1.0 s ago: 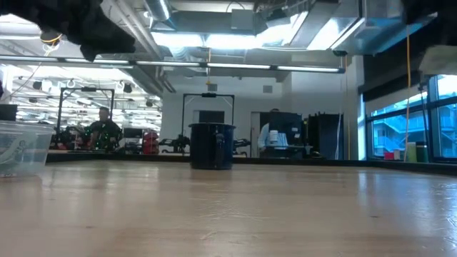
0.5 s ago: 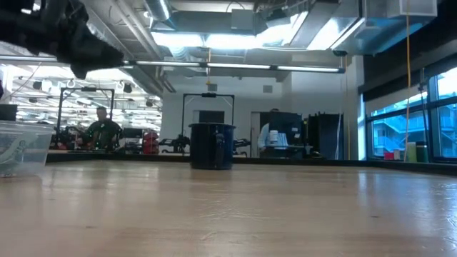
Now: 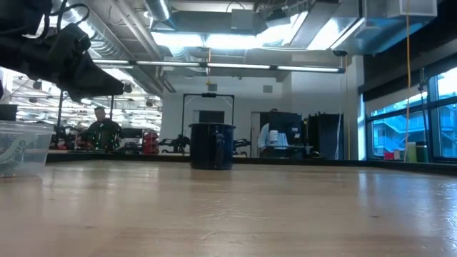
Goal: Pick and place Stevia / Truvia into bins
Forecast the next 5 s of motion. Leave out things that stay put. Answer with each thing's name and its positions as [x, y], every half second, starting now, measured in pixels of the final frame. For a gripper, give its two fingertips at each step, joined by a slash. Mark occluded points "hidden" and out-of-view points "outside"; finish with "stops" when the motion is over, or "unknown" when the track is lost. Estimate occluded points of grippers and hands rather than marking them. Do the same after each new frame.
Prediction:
robot's left gripper: [121, 90]/[121, 86] [121, 92]/[122, 88] [121, 92]/[122, 88] [121, 92]/[122, 87] [124, 81]/[125, 75] [125, 79]/[126, 72] [125, 68]/[125, 61] [122, 60]/[122, 52] [122, 62]/[122, 55] stops
robot's right gripper: outside outside outside outside [348, 3]/[344, 14] [363, 27]/[360, 35] [382, 21]/[377, 30] [376, 26]/[371, 33] [365, 34]/[360, 41] [353, 59]/[352, 63] [351, 61]/[349, 66]

